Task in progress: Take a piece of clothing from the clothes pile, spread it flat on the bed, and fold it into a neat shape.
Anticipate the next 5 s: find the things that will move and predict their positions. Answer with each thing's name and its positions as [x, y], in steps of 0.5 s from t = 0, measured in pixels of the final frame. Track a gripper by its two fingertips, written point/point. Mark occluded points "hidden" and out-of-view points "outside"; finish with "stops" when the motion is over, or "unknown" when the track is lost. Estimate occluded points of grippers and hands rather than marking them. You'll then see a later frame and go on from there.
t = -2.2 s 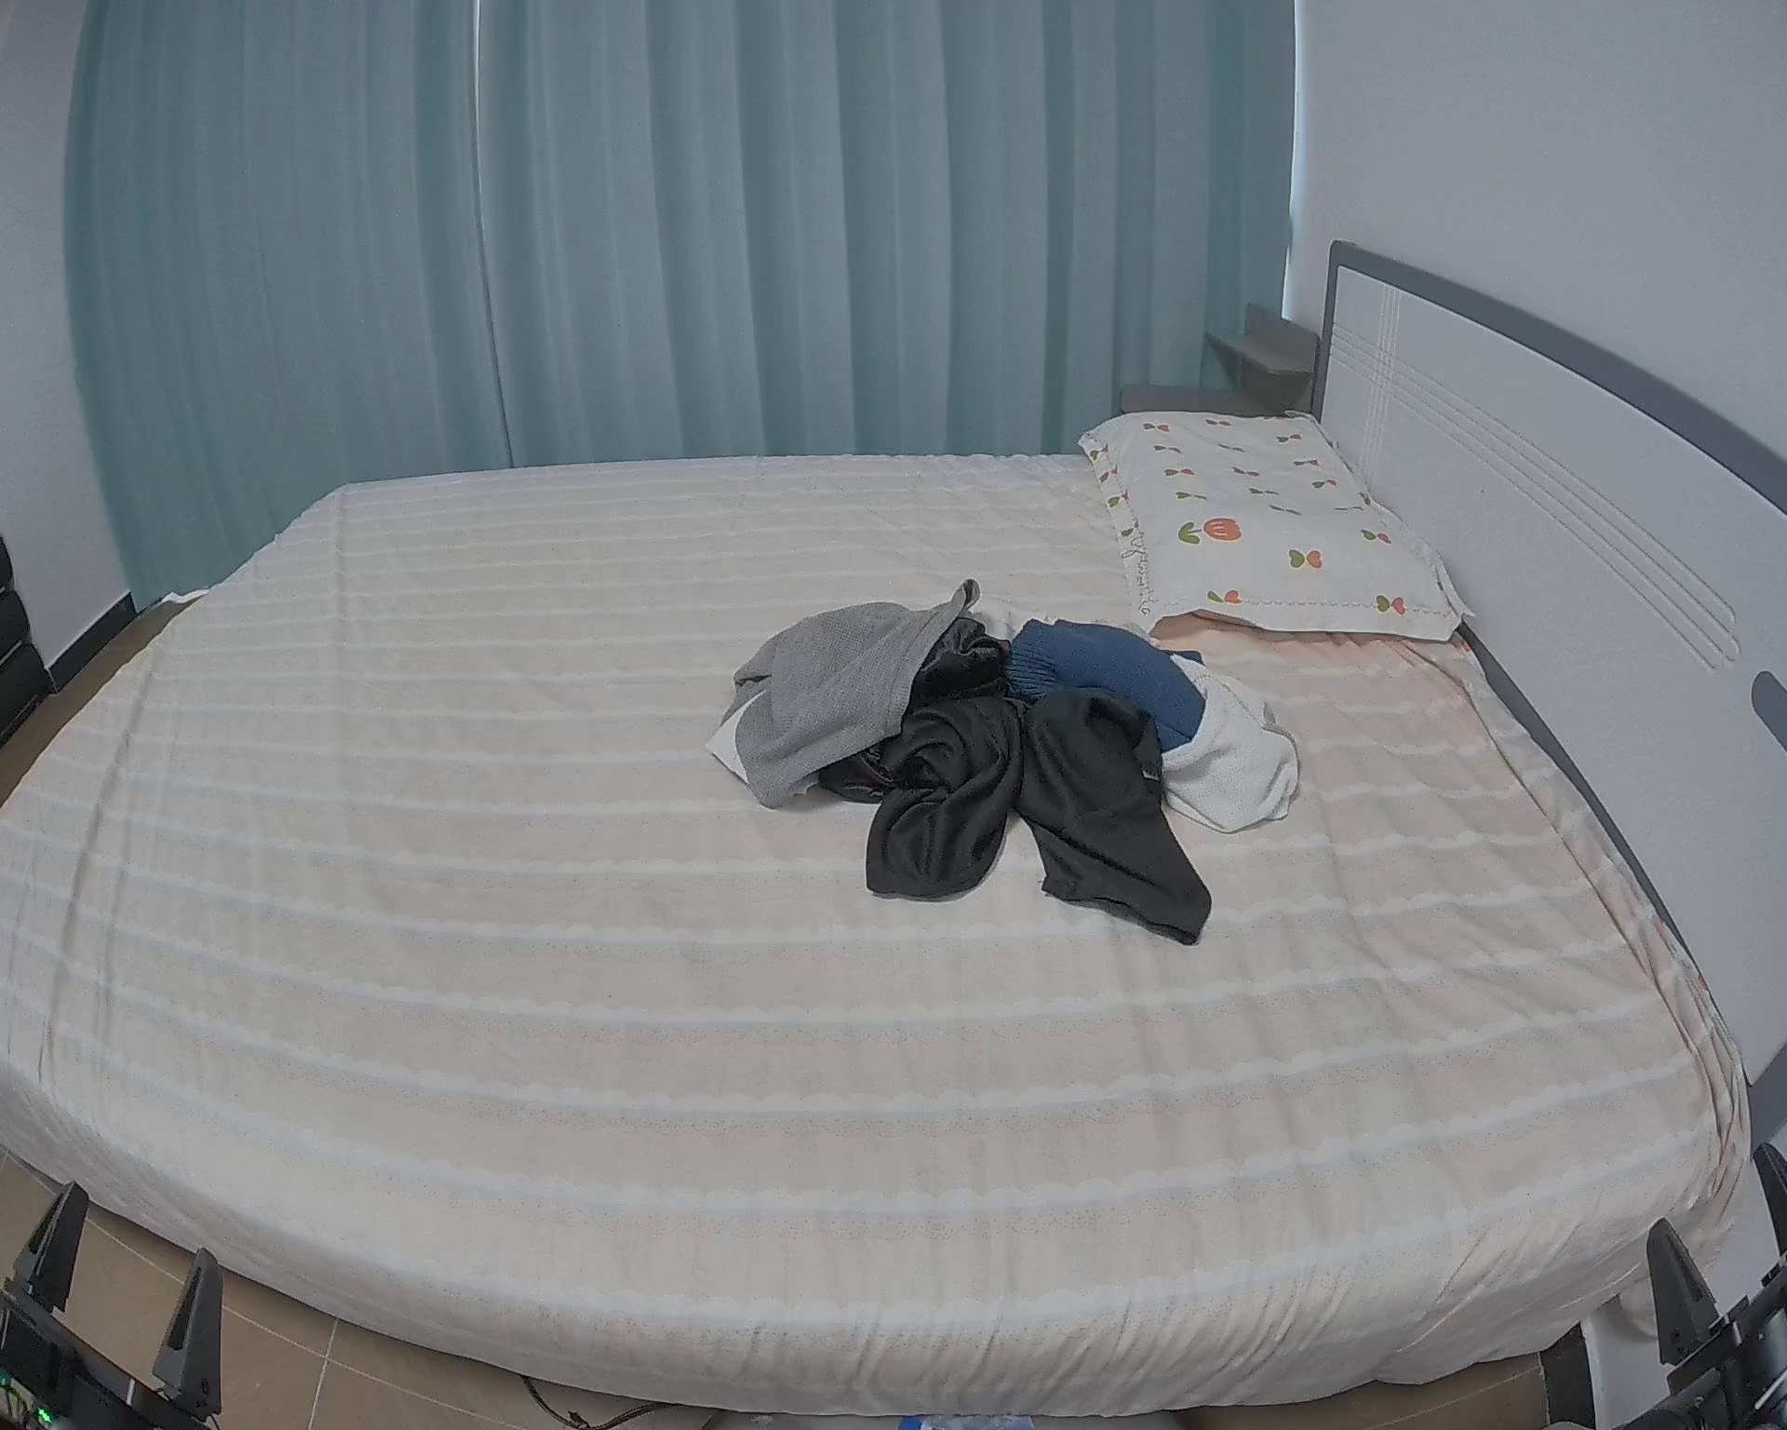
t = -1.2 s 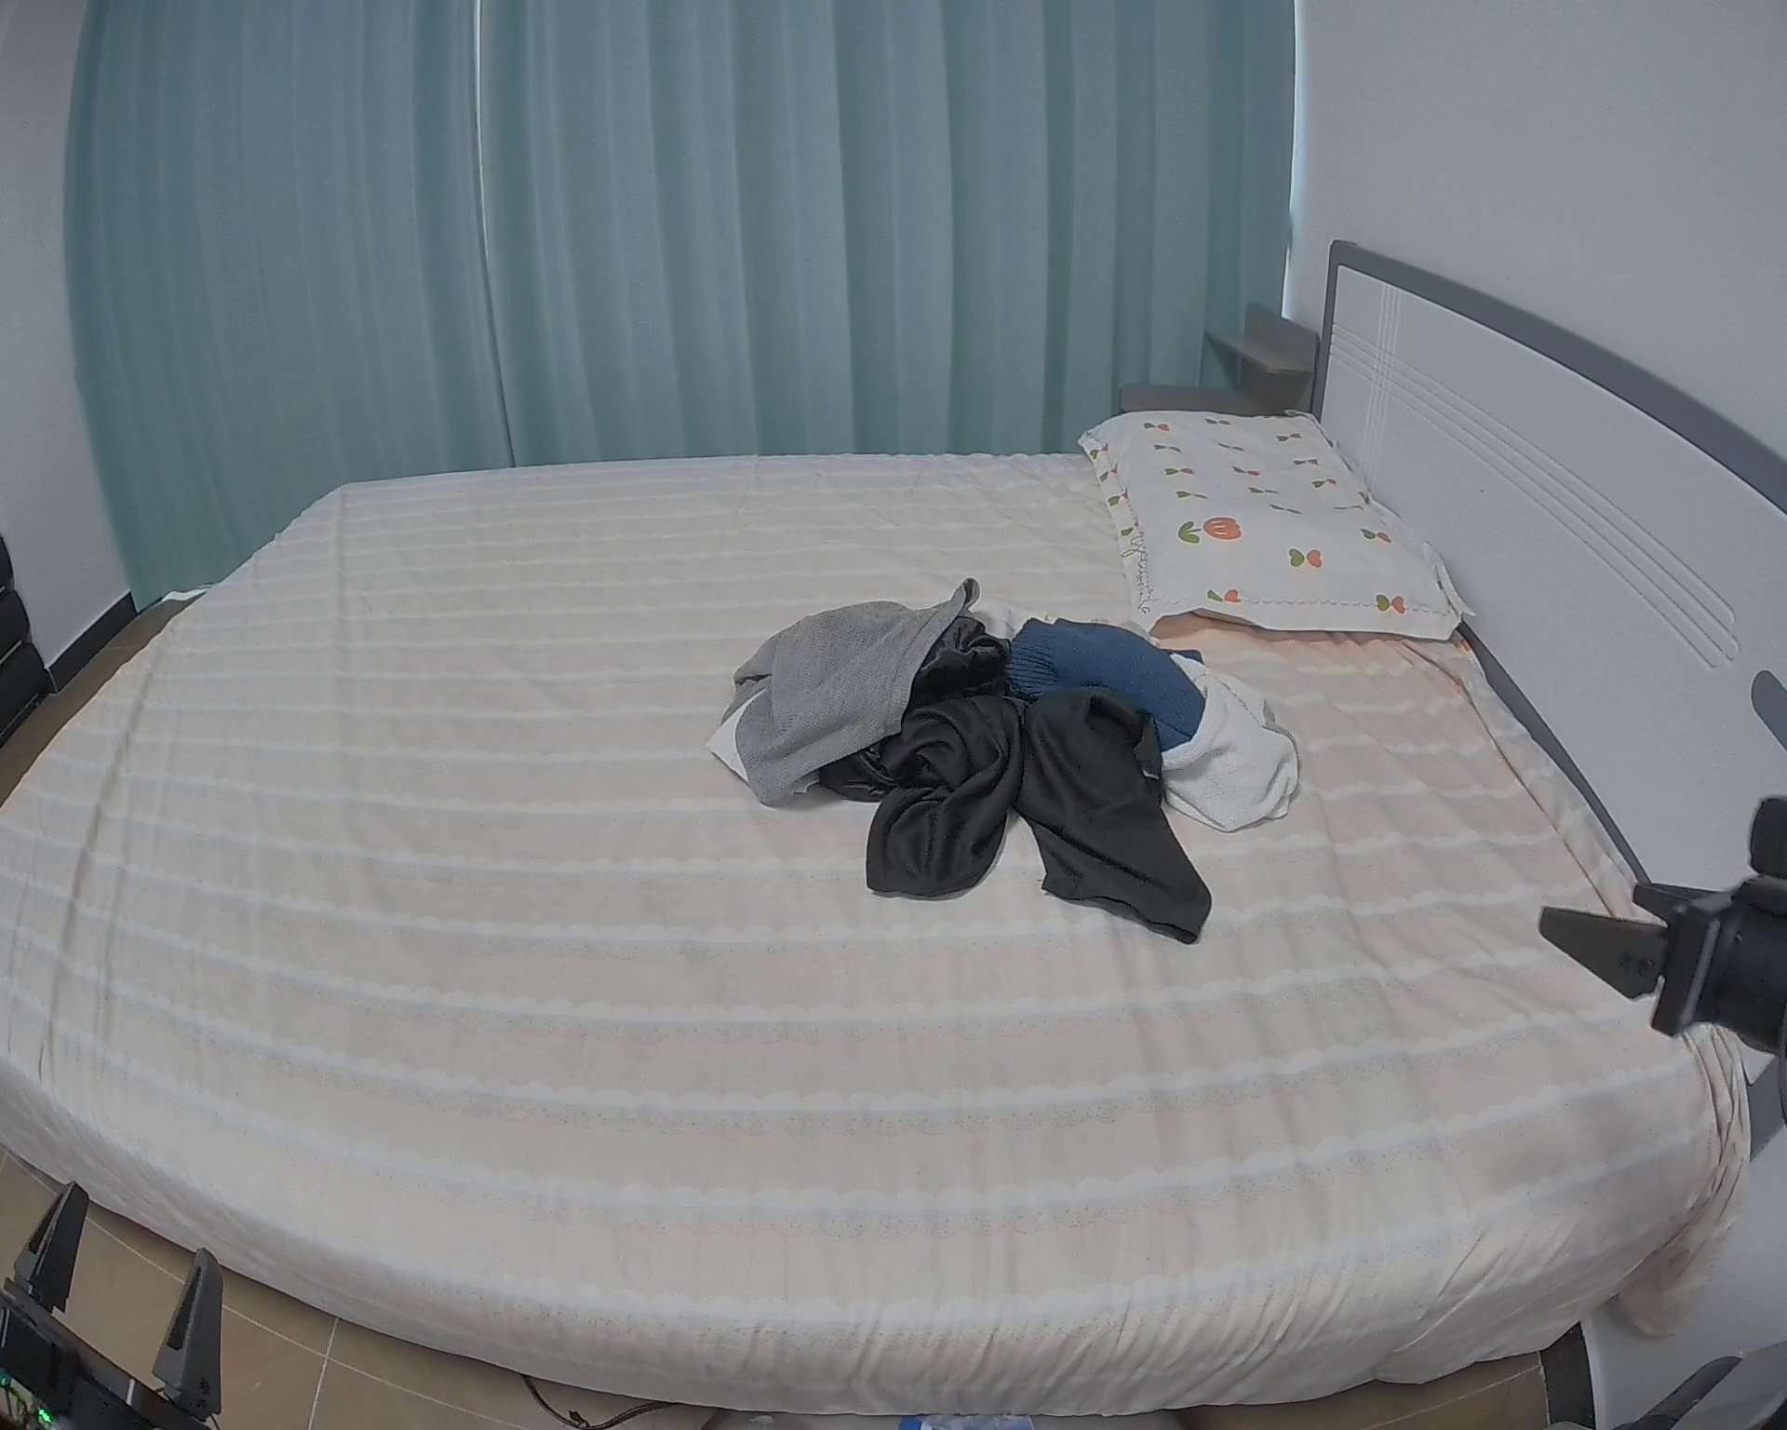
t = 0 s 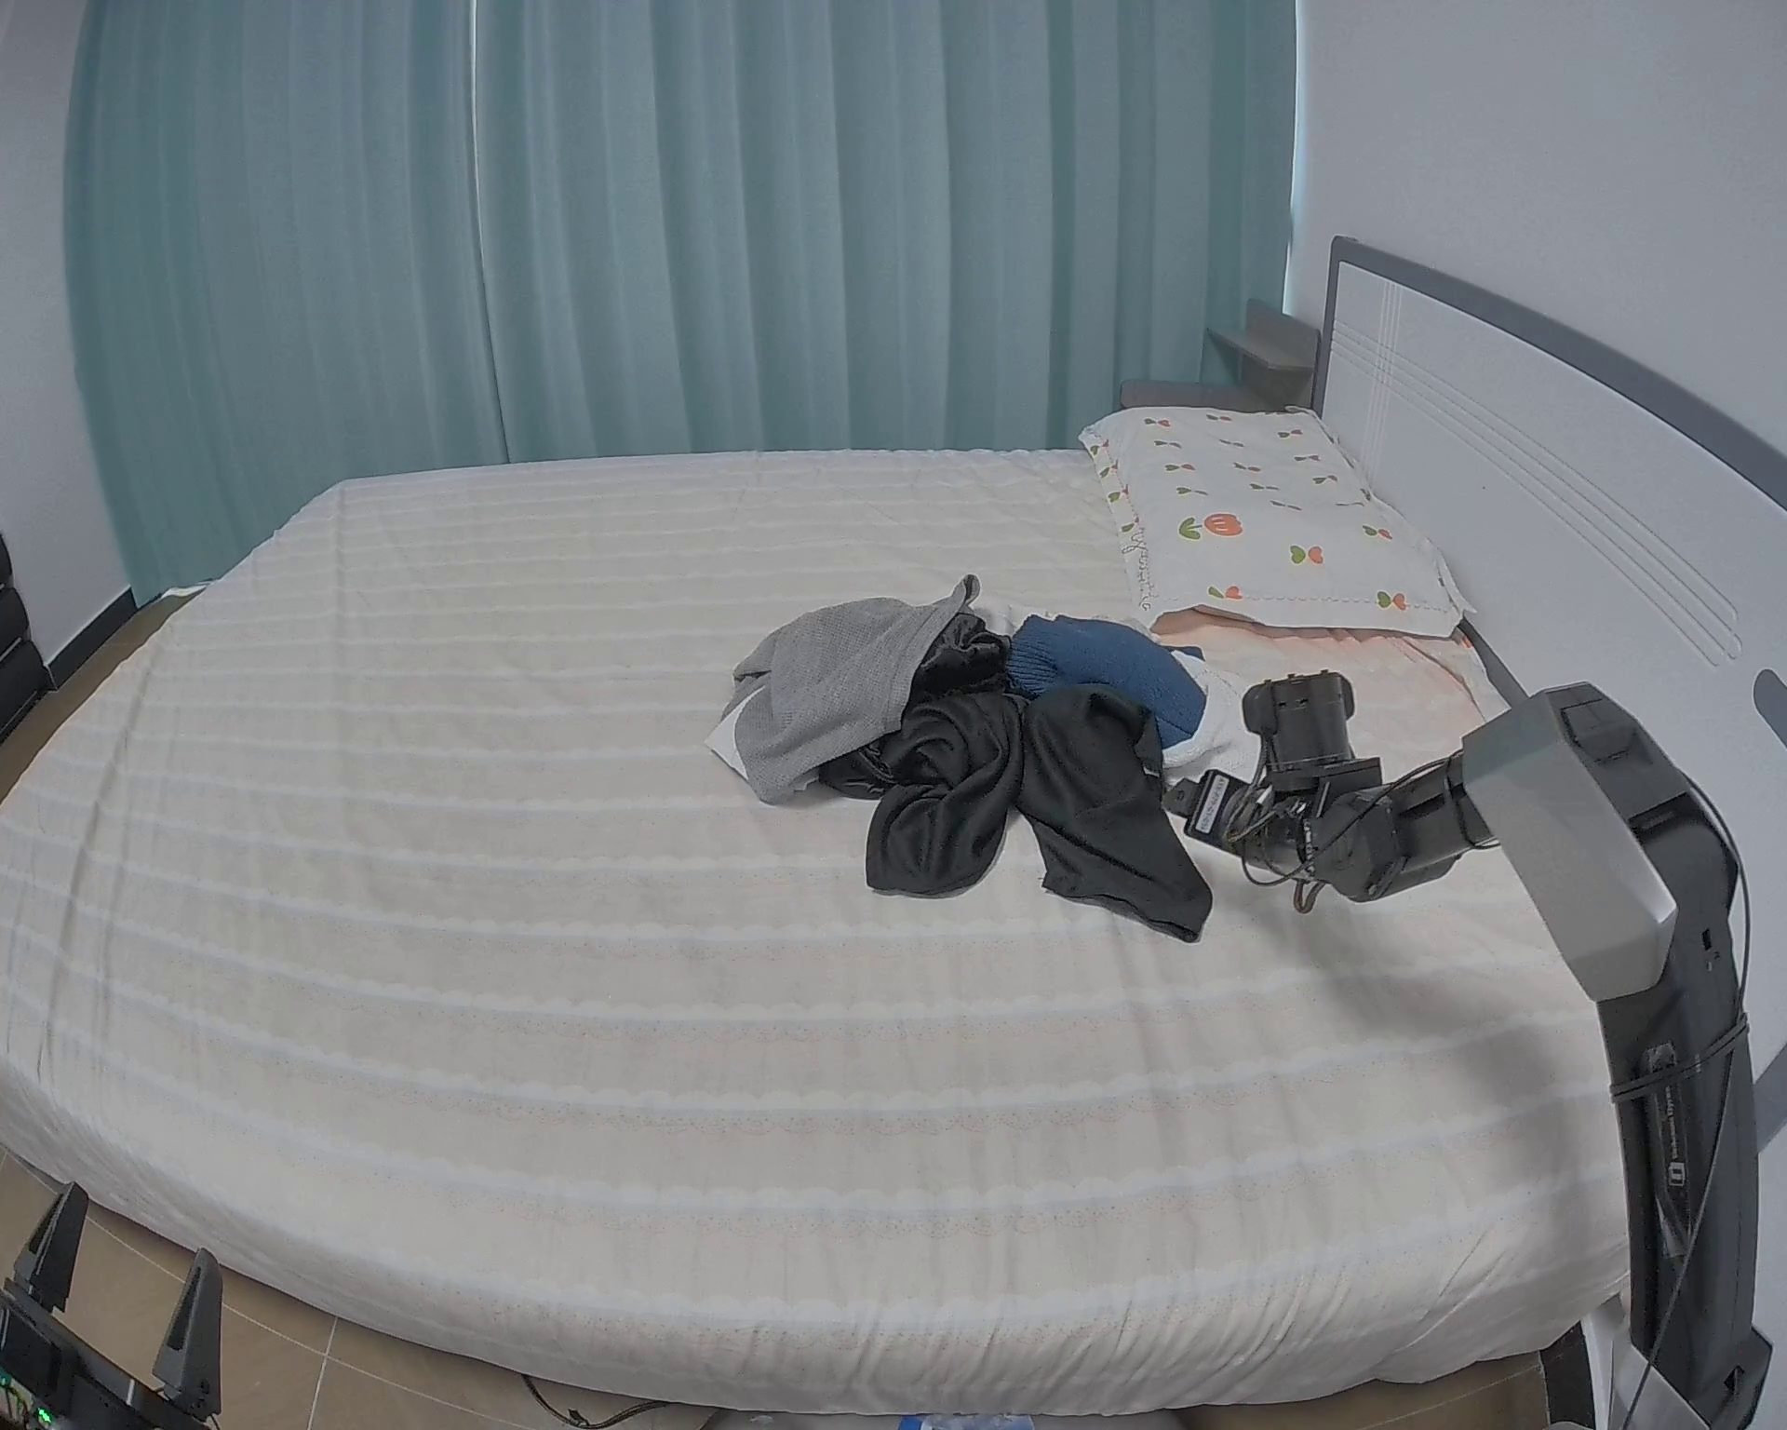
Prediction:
black T-shirt: [1036, 802] [1036, 802] [1036, 802] [1060, 805] [1083, 808] [1110, 815] [1142, 828] [1174, 841] [1195, 853] [1209, 864] [1206, 832]
robot's left gripper: [84, 1190]/[208, 1256] [84, 1191]/[208, 1256] [84, 1190]/[208, 1256] [84, 1190]/[208, 1256] [84, 1190]/[208, 1256] [88, 1190]/[214, 1260] [24, 1090]/[127, 1169] [222, 986]/[342, 1055] [539, 962]/[688, 989] [785, 961]/[927, 974] [867, 992]/[1000, 1008]
robot's right gripper: [1167, 799]/[1262, 841] [1131, 831]/[1227, 869] [1105, 851]/[1176, 876] [1152, 844]/[1158, 848] [1200, 782]/[1205, 788] [1281, 636]/[1285, 645] [1326, 539]/[1328, 549] [1322, 554]/[1324, 565] [1343, 611]/[1345, 622] [1379, 624]/[1381, 634] [1393, 510]/[1395, 520]

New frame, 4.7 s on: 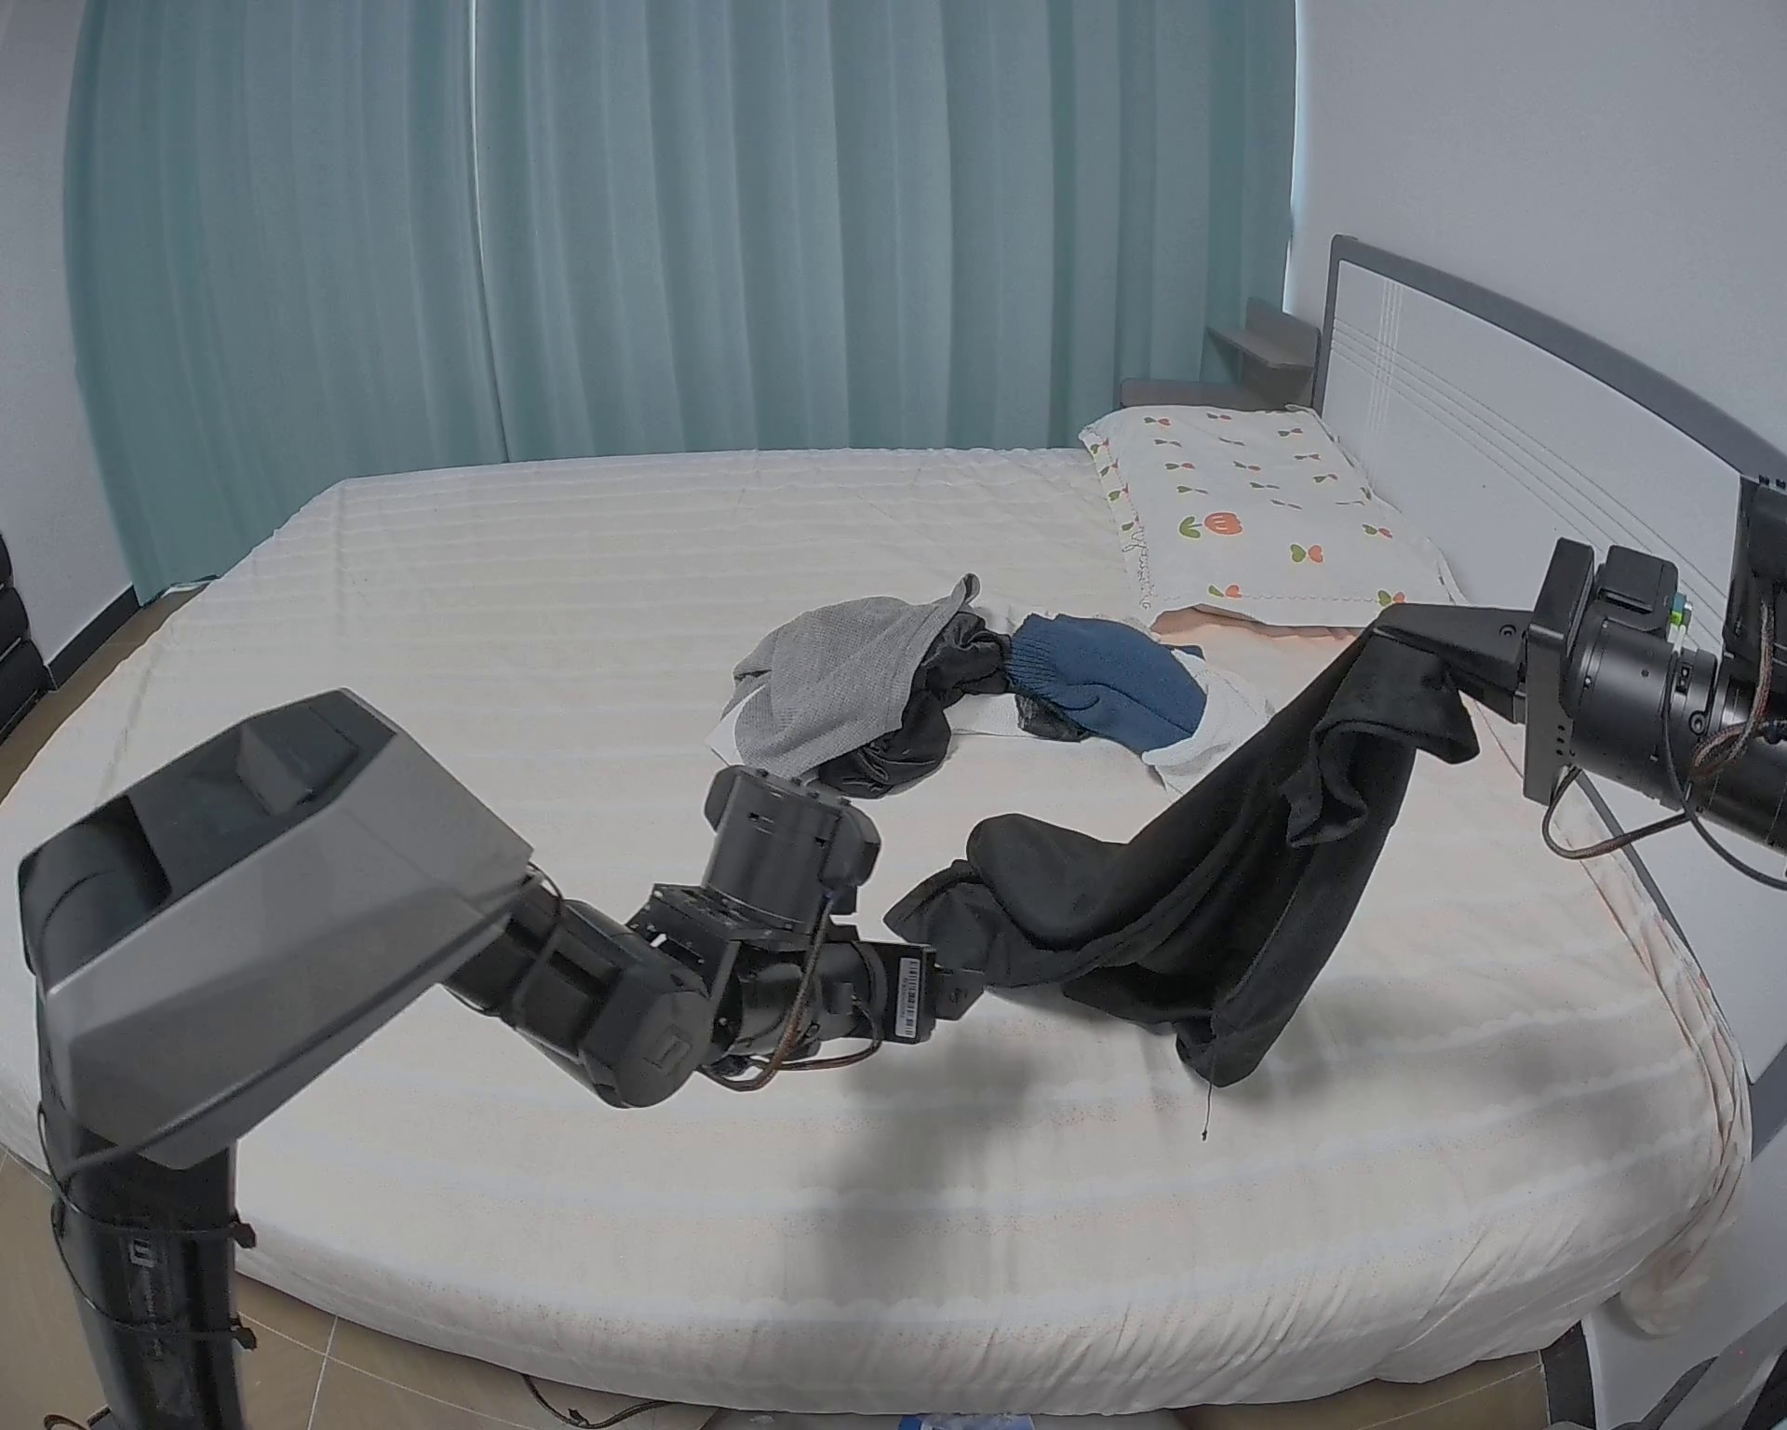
black T-shirt: [1215, 869] [1201, 808] [1184, 754] [1189, 746] [1206, 810] [1130, 807] [1068, 821] [1058, 904] [1043, 964] [1023, 950] [1043, 930]
robot's left gripper: [842, 971]/[980, 987] [865, 991]/[996, 1005] [874, 968]/[1000, 968] [903, 959]/[1011, 957] [918, 928]/[925, 927] [799, 748]/[806, 744] [721, 640]/[729, 634] [777, 805]/[783, 800] [773, 909]/[779, 903] [768, 920]/[774, 915] [747, 878]/[753, 872]
robot's right gripper: [1396, 590]/[1397, 600] [1356, 472]/[1358, 484] [1287, 386]/[1289, 399] [1286, 349]/[1287, 361] [1306, 459]/[1308, 470] [1286, 479]/[1288, 488] [1318, 483]/[1322, 491] [1288, 655]/[1292, 662] [1259, 787]/[1263, 793] [1239, 806]/[1244, 813] [1263, 783]/[1268, 790]

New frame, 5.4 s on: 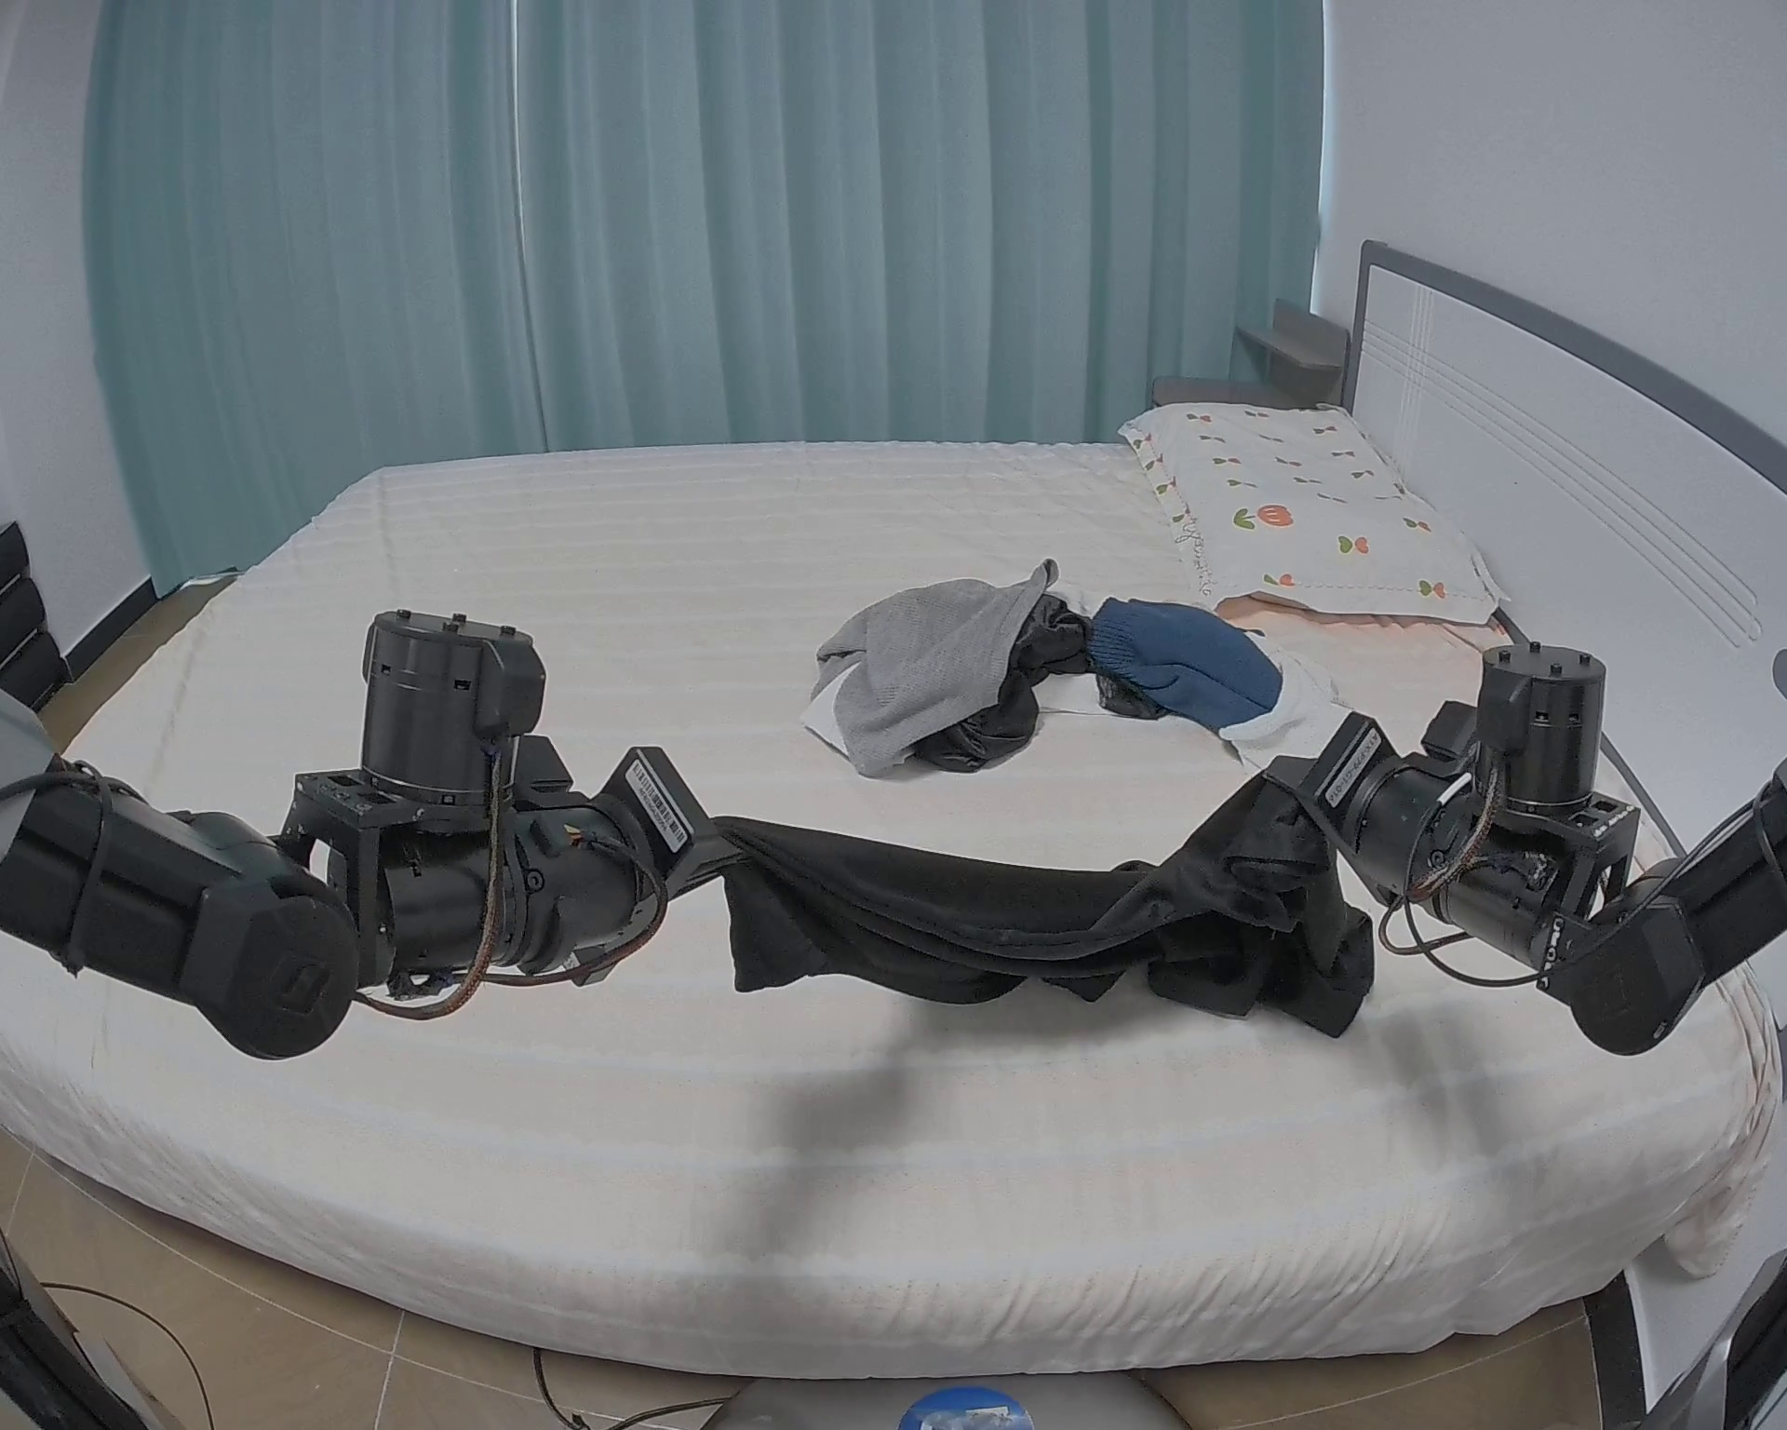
black T-shirt: [1067, 913] [1075, 916] [1089, 927] [1086, 930] [1084, 932] [1072, 942] [1040, 951] [1056, 888] [1043, 755] [1028, 811] [1014, 917]
robot's left gripper: [733, 854]/[739, 848] [707, 821]/[713, 814] [697, 805]/[702, 798] [685, 804]/[691, 797] [680, 802]/[685, 795] [665, 805]/[670, 798] [648, 848]/[654, 841] [575, 760]/[581, 751] [531, 469]/[536, 458] [618, 545]/[624, 537] [684, 682]/[689, 676]
robot's right gripper: [1282, 750]/[1287, 756] [1291, 717]/[1295, 724] [1302, 709]/[1306, 717] [1299, 709]/[1303, 716] [1297, 716]/[1301, 724] [1301, 723]/[1305, 730] [1357, 792]/[1361, 800] [1531, 586]/[1533, 597] [1581, 187]/[1584, 199] [1422, 333]/[1426, 342] [1324, 531]/[1328, 538]

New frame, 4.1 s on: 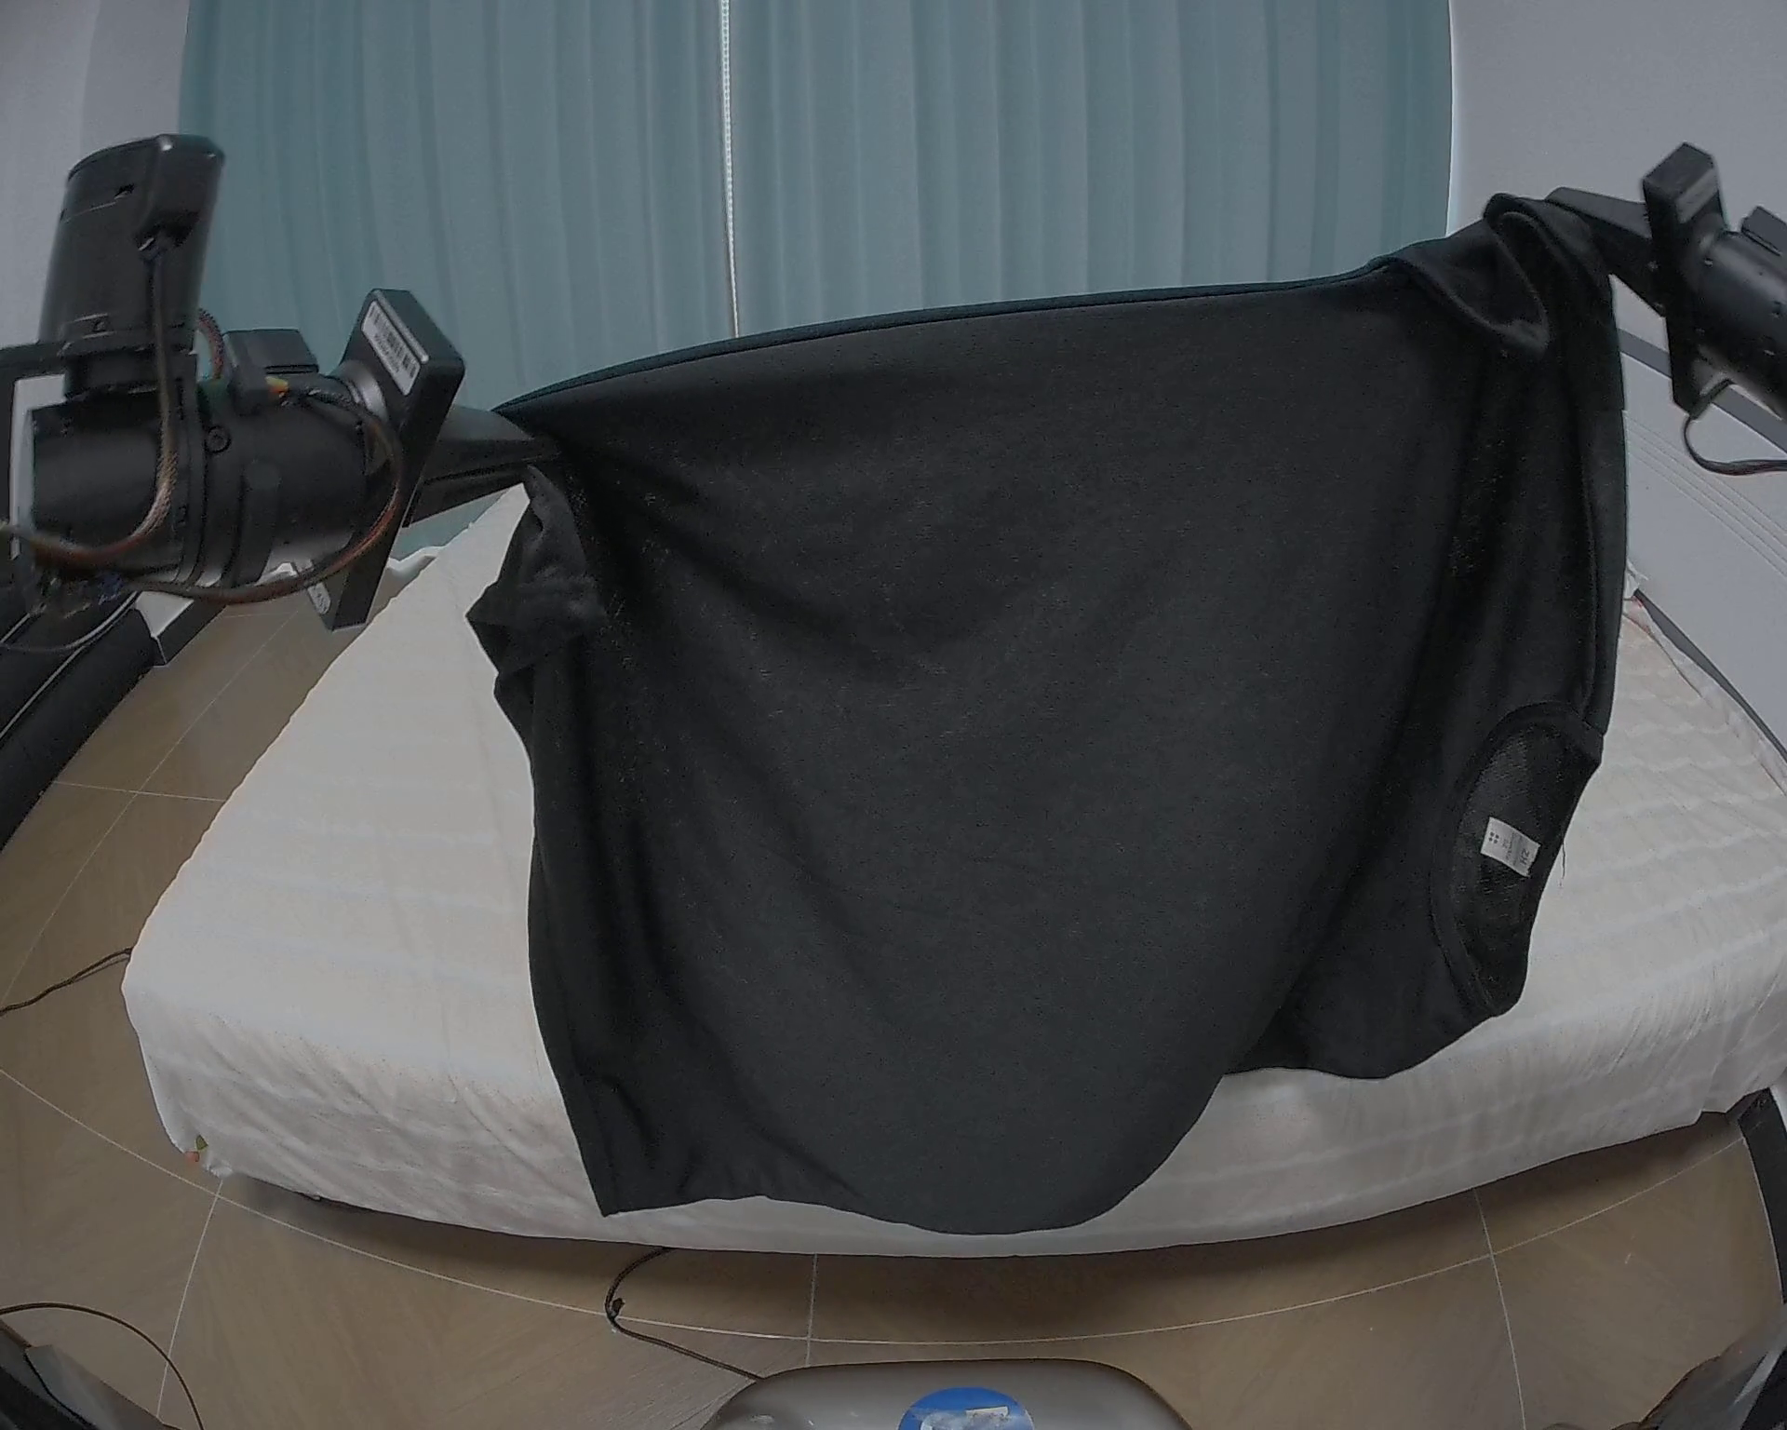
black T-shirt: [1039, 726] [1025, 832] [1011, 938] [997, 1045] [997, 1066] [997, 1078] [995, 1075] [992, 1066] stops
robot's left gripper: [547, 456]/[553, 446] [635, 571]/[640, 564] [694, 718]/[699, 712] [727, 792]/[738, 777] [636, 840]/[706, 744] [635, 871]/[708, 782] [649, 894]/[724, 812] [674, 834]/[678, 830] [617, 760]/[621, 756] [597, 809]/[644, 761] [567, 880]/[635, 791]
robot's right gripper: [1534, 212]/[1538, 223] [1402, 367]/[1406, 375] [1305, 580]/[1308, 587] [1259, 715]/[1274, 741] [1304, 710]/[1357, 802] [1319, 808]/[1364, 908] [1321, 825]/[1359, 928] [1331, 813]/[1368, 918] [1340, 793]/[1374, 900] [1307, 798]/[1342, 906] [1237, 827]/[1286, 931]

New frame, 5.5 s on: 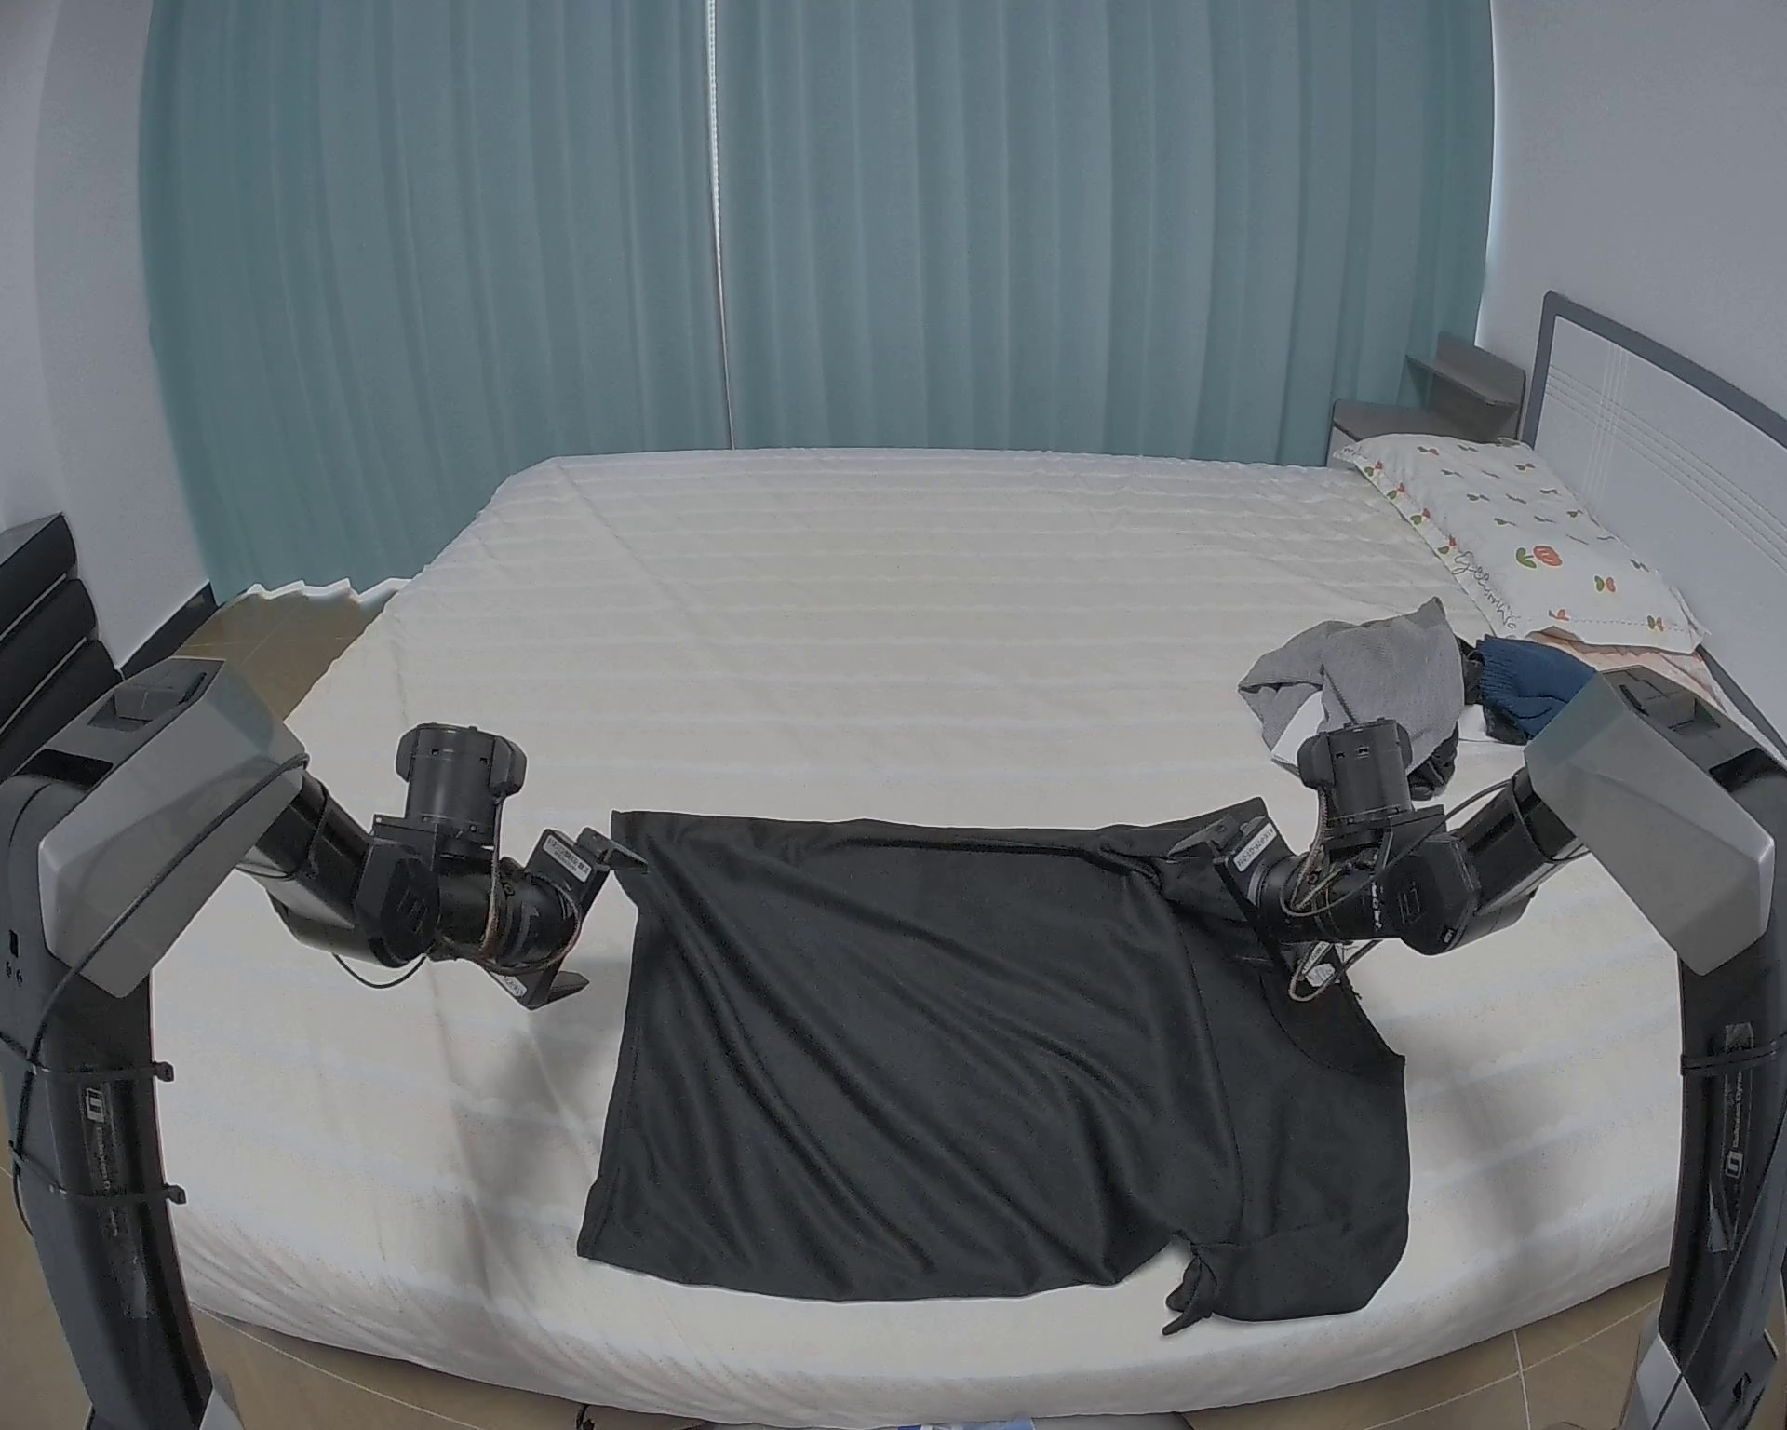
black T-shirt: [986, 1058] [986, 1056] [988, 1049] [988, 1047] [988, 1047] [990, 1046] [994, 1041] [999, 1037] [1000, 1038] [999, 1023] [989, 993]
robot's left gripper: [582, 980]/[638, 872] [581, 1002]/[634, 891] [581, 1001]/[634, 889] [581, 1001]/[634, 889] [582, 1002]/[635, 891] [583, 1003]/[638, 892] [585, 1004]/[640, 894] [587, 1006]/[642, 897] [587, 1007]/[642, 897] [580, 1011]/[632, 896] [581, 1089]/[640, 970]
robot's right gripper: [1176, 843]/[1237, 938] [1177, 750]/[1231, 839] [1209, 666]/[1266, 741] [1249, 755]/[1310, 827] [1268, 779]/[1340, 834] [1249, 781]/[1320, 832] [1282, 798]/[1286, 801] [1314, 746]/[1318, 749] [1286, 754]/[1350, 801] [1333, 808]/[1391, 888] [1378, 931]/[1432, 1026]

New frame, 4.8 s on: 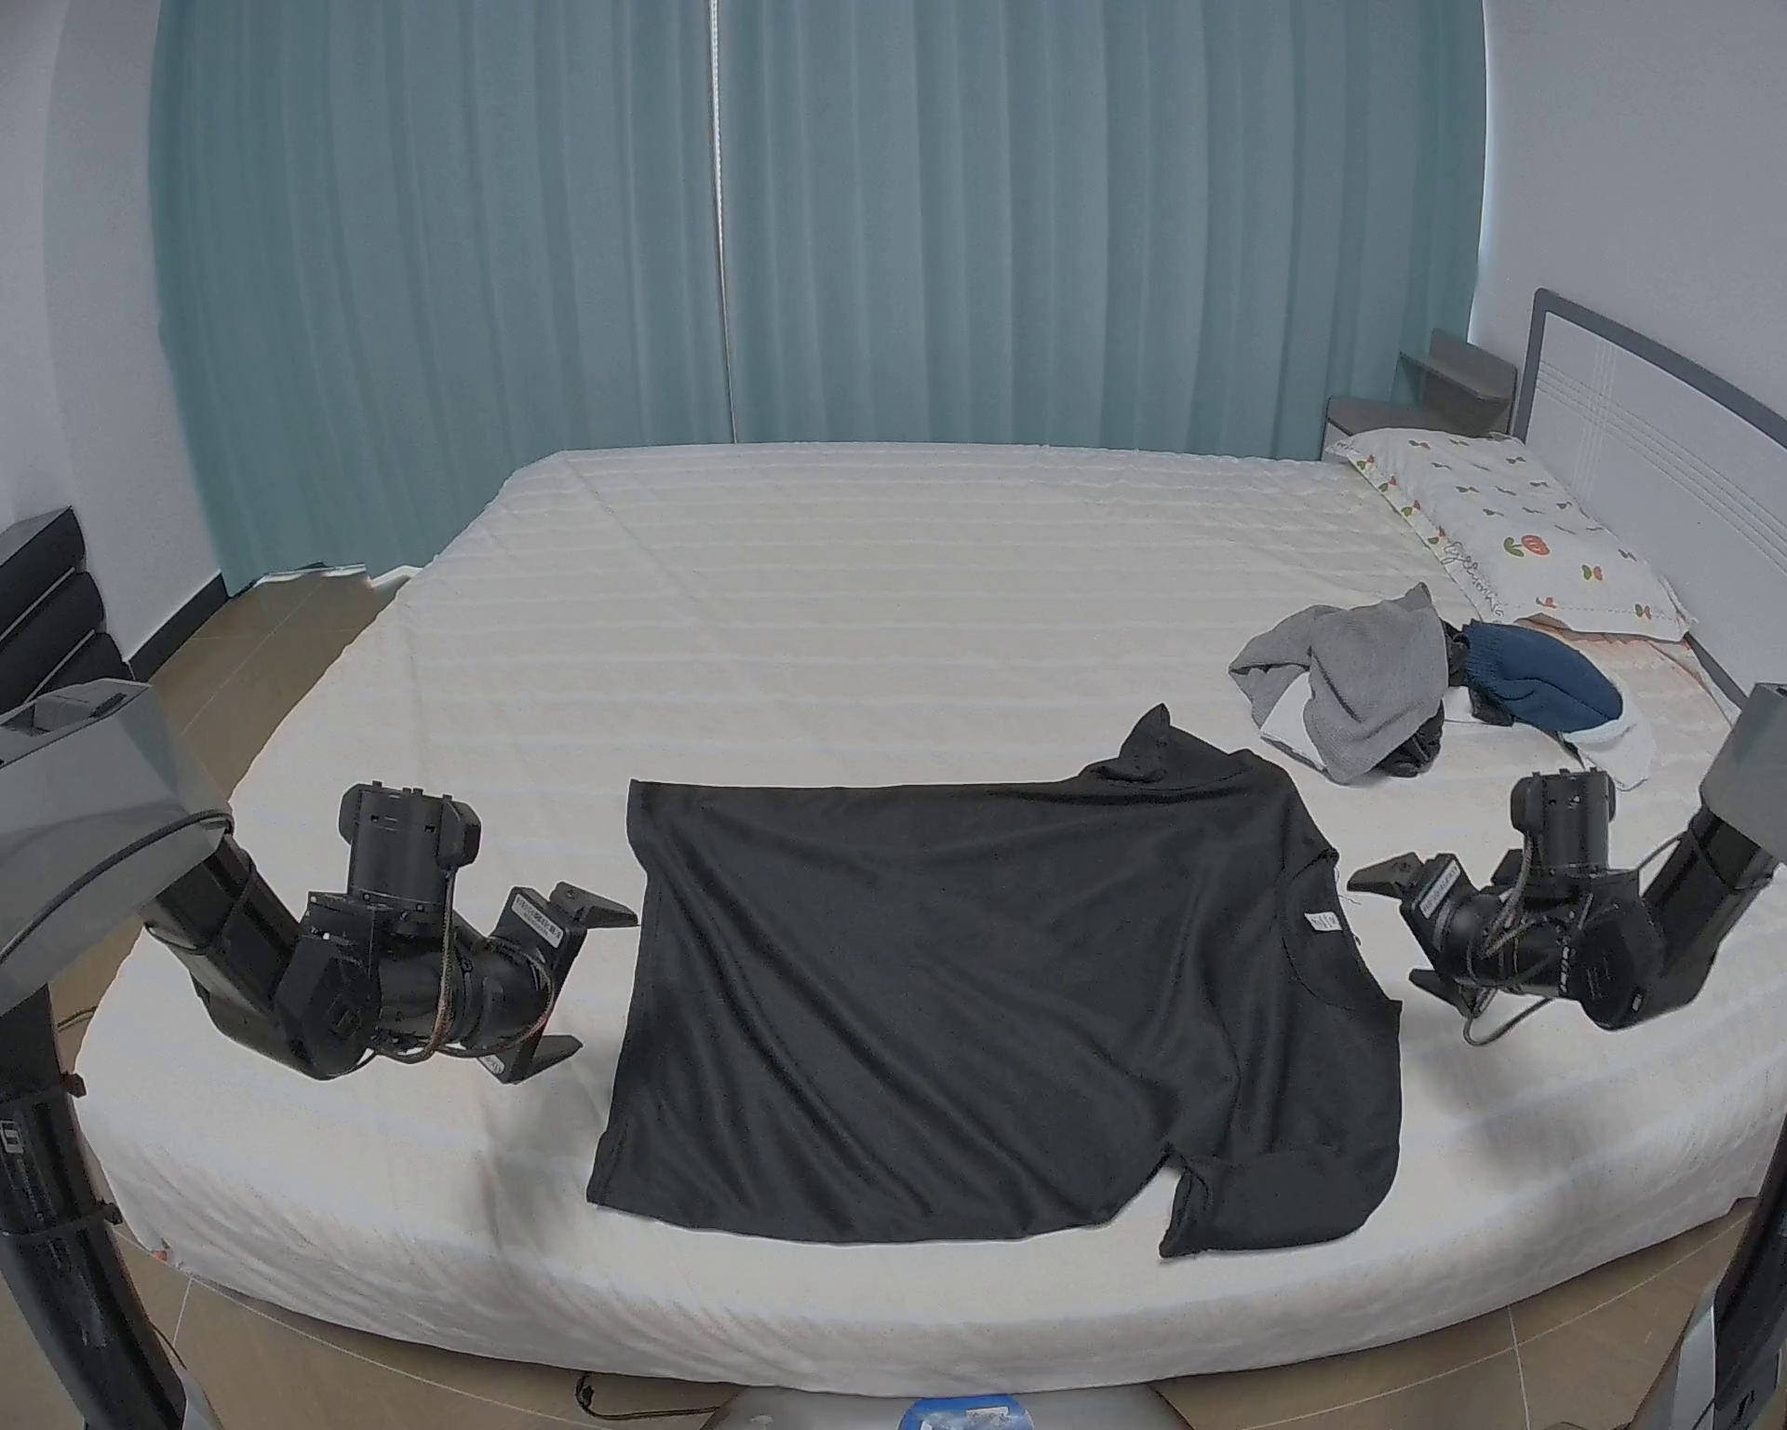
black T-shirt: [997, 1000] [976, 984] [956, 968] [944, 958] [944, 960] [944, 961] [936, 969] [931, 972] [928, 970] [927, 963] [923, 947]
robot's left gripper: [577, 1049]/[632, 931] [600, 1103]/[664, 982] [593, 1113]/[660, 995] [505, 1131]/[585, 1036] [532, 1140]/[617, 1056] [561, 1126]/[566, 1122] [501, 1167]/[507, 1164] [466, 1168]/[472, 1164] [457, 1137]/[463, 1134] [462, 1114]/[468, 1111] [462, 1086]/[467, 1082]
robot's right gripper: [1364, 891]/[1421, 982] [1376, 954]/[1429, 1049] [1353, 983]/[1410, 1074] [1343, 1004]/[1403, 1092] [1326, 1027]/[1388, 1113] [1325, 1032]/[1389, 1117] [1320, 1063]/[1390, 1138] [1309, 1063]/[1381, 1137] [1287, 1032]/[1349, 1095] [1313, 985]/[1317, 989] [1287, 861]/[1291, 866]

